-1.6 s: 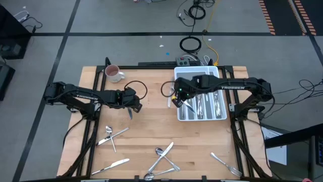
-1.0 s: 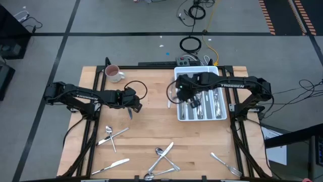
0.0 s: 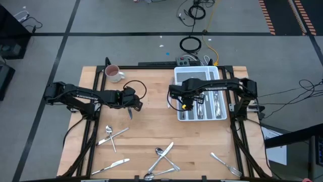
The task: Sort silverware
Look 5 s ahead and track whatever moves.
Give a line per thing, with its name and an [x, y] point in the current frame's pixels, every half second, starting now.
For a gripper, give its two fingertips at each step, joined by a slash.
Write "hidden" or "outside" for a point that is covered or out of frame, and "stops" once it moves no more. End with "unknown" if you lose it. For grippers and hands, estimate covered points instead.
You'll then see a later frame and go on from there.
robot's left gripper: [132, 98]/[137, 100] [132, 97]/[136, 99] [132, 97]/[136, 99] [132, 97]/[136, 99] [132, 97]/[136, 99] [132, 97]/[136, 99] [144, 96]/[148, 98] [158, 78]/[158, 78] [168, 84]/[168, 84] [172, 89]/[172, 89] [171, 89]/[171, 89]
robot's right gripper: [187, 99]/[187, 99] [182, 101]/[182, 101] [181, 104]/[181, 104] [181, 107]/[181, 107] [183, 108]/[182, 108] [183, 108]/[181, 107] [177, 95]/[176, 93] [191, 78]/[191, 76] [196, 79]/[196, 77] stops

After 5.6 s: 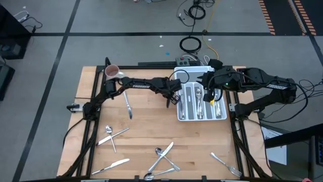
silver table knife: [170, 93] [158, 104] [153, 124] [154, 127] stops
robot's left gripper: [170, 96]/[170, 96] [158, 109]/[158, 109] [154, 129]/[154, 129] [155, 124]/[155, 124] [132, 118]/[133, 118] [129, 122]/[130, 123] stops
robot's right gripper: [197, 81]/[197, 79] [196, 84]/[196, 81] [196, 87]/[197, 84] [194, 95]/[195, 92] [168, 114]/[167, 112] [158, 120]/[157, 118] [159, 126]/[157, 125] [154, 126]/[152, 125] [148, 124]/[145, 121] [156, 124]/[148, 119] [157, 124]/[149, 120]

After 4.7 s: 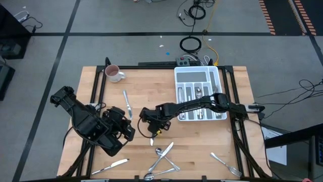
silver table knife: [155, 128] [155, 128] [155, 128] [154, 128] [155, 126] [158, 120] [161, 105] [166, 96] [176, 92] [184, 90] [183, 96]
robot's left gripper: [130, 121]/[130, 121] [129, 122]/[129, 122] [128, 124]/[128, 124] [127, 125]/[128, 125] [128, 124]/[128, 124] [128, 123]/[129, 123] [129, 122]/[129, 122] [130, 121]/[130, 121] [130, 120]/[130, 120] [132, 114]/[132, 114] [133, 110]/[133, 110]
robot's right gripper: [155, 124]/[146, 119] [158, 124]/[151, 121] [160, 126]/[157, 125] [159, 124]/[159, 124] [159, 121]/[159, 121] [160, 117]/[160, 117] [170, 103]/[170, 103] [173, 96]/[173, 96] [172, 92]/[172, 92] [182, 91]/[182, 91] [182, 100]/[183, 100]

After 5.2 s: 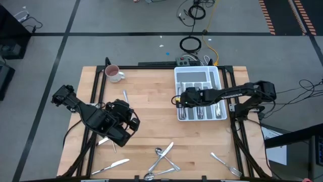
robot's left gripper: [133, 110]/[133, 110] [133, 110]/[133, 110] [133, 110]/[133, 110] [133, 108]/[134, 108] [141, 113]/[141, 114] [148, 117]/[149, 118] [151, 116]/[151, 117] [151, 117]/[151, 118] [151, 115]/[152, 116] stops
robot's right gripper: [183, 102]/[183, 102] [181, 107]/[181, 107] [179, 109]/[182, 108] [184, 111]/[187, 107] [204, 141]/[207, 136] [218, 164]/[221, 158] [222, 169]/[225, 163] [221, 169]/[224, 163] [221, 165]/[224, 159] [226, 167]/[228, 163] [224, 165]/[224, 165]

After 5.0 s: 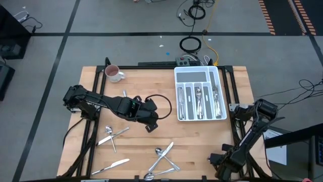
silver fork: [224, 165] [211, 156] [213, 128] [215, 105] [217, 102] stops
robot's left gripper: [151, 112]/[152, 113] [151, 112]/[152, 113] [151, 110]/[152, 111] [151, 110]/[152, 111] [154, 107]/[155, 108] [155, 106]/[155, 107] [155, 106]/[155, 107] [155, 106]/[155, 107] [155, 105]/[155, 106] [155, 105]/[155, 106] [146, 122]/[146, 123]
robot's right gripper: [224, 165]/[224, 165] [210, 147]/[210, 147] [213, 116]/[213, 116] [220, 105]/[220, 105] [224, 99]/[224, 99] [221, 101]/[221, 101] [218, 104]/[218, 104] [218, 104]/[218, 104] [219, 105]/[215, 104] [213, 99]/[209, 97] [183, 121]/[181, 116]

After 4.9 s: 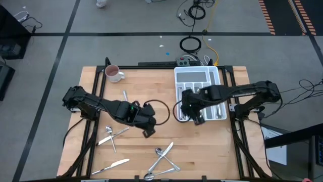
silver table knife: [161, 157] [161, 157] [161, 157] [161, 157] [161, 157] [162, 157] hidden hidden hidden [196, 106] [194, 102]
silver spoon: [167, 158] [167, 158] [167, 158] [167, 158] [167, 158] [167, 159] [165, 156] [163, 154] stops
robot's left gripper: [149, 118]/[149, 119] [138, 130]/[139, 131] [131, 140]/[132, 141] [130, 140]/[131, 141] [131, 138]/[132, 140] [131, 137]/[131, 138] [131, 136]/[132, 137] [131, 136]/[132, 137] [132, 135]/[133, 136] [132, 135]/[133, 136] [135, 129]/[136, 130]
robot's right gripper: [187, 114]/[185, 109] [175, 147]/[171, 143] [169, 158]/[165, 152] [167, 155]/[161, 146] [171, 153]/[166, 145] [171, 149]/[170, 148] [169, 147]/[169, 147] [166, 139]/[166, 139] [175, 115]/[175, 115] [195, 108]/[195, 108] [193, 101]/[193, 101]

